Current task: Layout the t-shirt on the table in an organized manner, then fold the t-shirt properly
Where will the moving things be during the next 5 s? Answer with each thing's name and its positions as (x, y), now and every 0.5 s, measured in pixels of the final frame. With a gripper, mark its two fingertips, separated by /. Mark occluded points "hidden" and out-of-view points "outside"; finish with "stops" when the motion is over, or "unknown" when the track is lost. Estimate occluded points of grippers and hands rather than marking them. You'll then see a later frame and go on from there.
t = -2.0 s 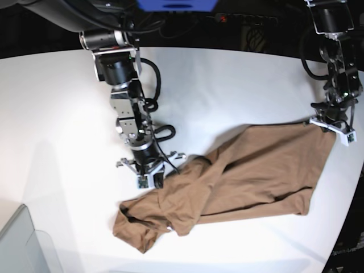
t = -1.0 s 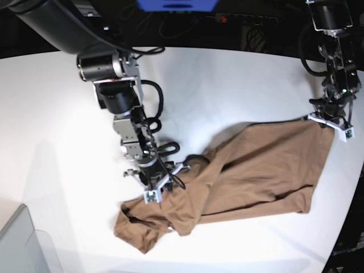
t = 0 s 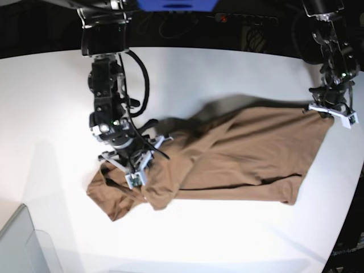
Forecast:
brown t-shirt: (223, 158) (212, 147) (212, 144) (212, 143) (202, 150) (186, 179) (174, 227) (170, 258) (180, 201) (185, 169) (186, 166)
robot's left gripper: (322, 116)/(322, 116) (318, 109)/(317, 109) (318, 109)/(317, 110) (318, 107)/(317, 108) (313, 103)/(313, 103) (322, 165)/(321, 165) outside outside (291, 153)/(290, 153) (300, 113)/(300, 113) (303, 105)/(302, 105)
robot's right gripper: (148, 165)/(146, 166) (137, 128)/(125, 134) (138, 118)/(119, 126) (138, 117)/(129, 122) (97, 138)/(96, 138) (71, 196)/(70, 196) outside outside (83, 152)/(82, 152) (94, 105)/(93, 105) (97, 91)/(80, 92)

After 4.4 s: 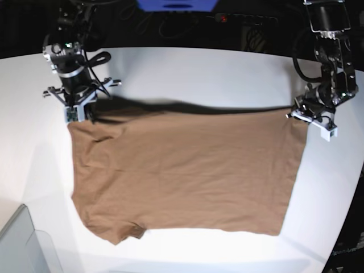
brown t-shirt: (184, 170) (186, 166) (187, 163) (189, 159) stops
robot's left gripper: (295, 117)/(294, 117) (303, 105)/(302, 105) (303, 105)/(302, 105) (301, 105)/(301, 105) (301, 107)/(301, 107) (306, 108)/(296, 111) (322, 92)/(314, 97) (320, 98)/(308, 103) (320, 101)/(307, 105) (317, 99)/(305, 104) (311, 104)/(310, 105)
robot's right gripper: (92, 116)/(91, 116) (99, 94)/(83, 95) (101, 75)/(84, 76) (105, 93)/(87, 93) (92, 101)/(75, 101) (104, 84)/(89, 82) (106, 77)/(88, 75) stops

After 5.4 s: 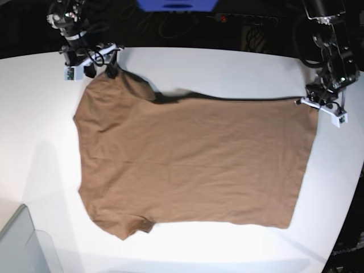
brown t-shirt: (188, 157) (188, 157) (186, 162) (186, 167) (187, 172) (187, 173) (187, 173) (187, 173) (187, 173) (187, 173) (189, 165)
robot's left gripper: (311, 103)/(310, 104) (311, 103)/(310, 104) (316, 120)/(315, 120) (317, 137)/(316, 137) (313, 143)/(312, 144) (314, 156)/(313, 156) (320, 163)/(312, 168) (320, 143)/(313, 147) (320, 149)/(313, 154) (313, 144)/(313, 145) (319, 133)/(318, 134)
robot's right gripper: (114, 74)/(96, 74) (121, 77)/(107, 77) (110, 76)/(109, 76) (99, 120)/(98, 120) (105, 134)/(104, 134) (101, 143)/(100, 143) (104, 146)/(93, 146) (100, 129)/(87, 130) (100, 123)/(79, 124) (99, 114)/(79, 114) (95, 106)/(90, 106)

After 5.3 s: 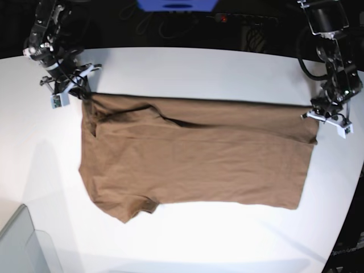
brown t-shirt: (192, 153) (191, 143) (191, 133) (193, 123) stops
robot's left gripper: (317, 116)/(316, 116) (329, 118)/(328, 119) (324, 95)/(323, 96) (325, 85)/(324, 85) (329, 83)/(321, 87) (339, 83)/(327, 89) (348, 123)/(338, 131) (334, 161)/(322, 167) (318, 167)/(306, 171) (313, 172)/(300, 177) (301, 176)/(288, 178)
robot's right gripper: (87, 95)/(85, 96) (72, 106)/(70, 106) (75, 84)/(73, 84) (83, 65)/(81, 66) (92, 57)/(86, 58) (76, 64)/(66, 65) (93, 127)/(69, 133) (106, 165)/(85, 169) (102, 169)/(82, 169) (100, 170)/(87, 170) (101, 170)/(88, 169)

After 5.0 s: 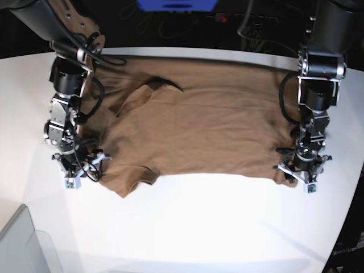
brown t-shirt: (193, 121) (192, 121) (193, 112) (193, 104) (194, 96) (195, 90) (196, 85) stops
robot's left gripper: (301, 176)/(288, 178) (293, 178)/(292, 178) (299, 179)/(298, 179) (316, 157)/(316, 157) (321, 139)/(321, 140) (323, 120)/(322, 120) (319, 99)/(318, 99) stops
robot's right gripper: (101, 170)/(88, 169) (93, 167)/(92, 167) (80, 167)/(79, 167) (74, 144)/(72, 144) (73, 122)/(71, 123) (77, 106)/(75, 106) (81, 94)/(80, 94) (79, 96)/(64, 96) (85, 106)/(62, 106) (97, 125)/(75, 126) (108, 106)/(86, 108)

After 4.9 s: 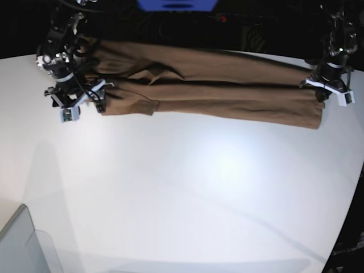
brown t-shirt: (197, 84) (198, 83) (198, 83) (200, 83) (204, 88) (205, 90) (205, 90) (205, 90) (204, 94) (197, 100) (185, 102)
robot's left gripper: (319, 100)/(318, 100) (319, 101)/(318, 101) (318, 99)/(317, 100) (317, 99)/(317, 100) (333, 101)/(319, 106) (325, 101)/(311, 103) (338, 96)/(317, 99) (332, 96)/(310, 100) (315, 108)/(307, 109) (323, 129)/(320, 130) (249, 126)/(245, 124)
robot's right gripper: (103, 110)/(81, 112) (108, 106)/(101, 107) (96, 103)/(95, 103) (102, 85)/(102, 85) (111, 100)/(110, 100) (111, 105)/(111, 105) stops

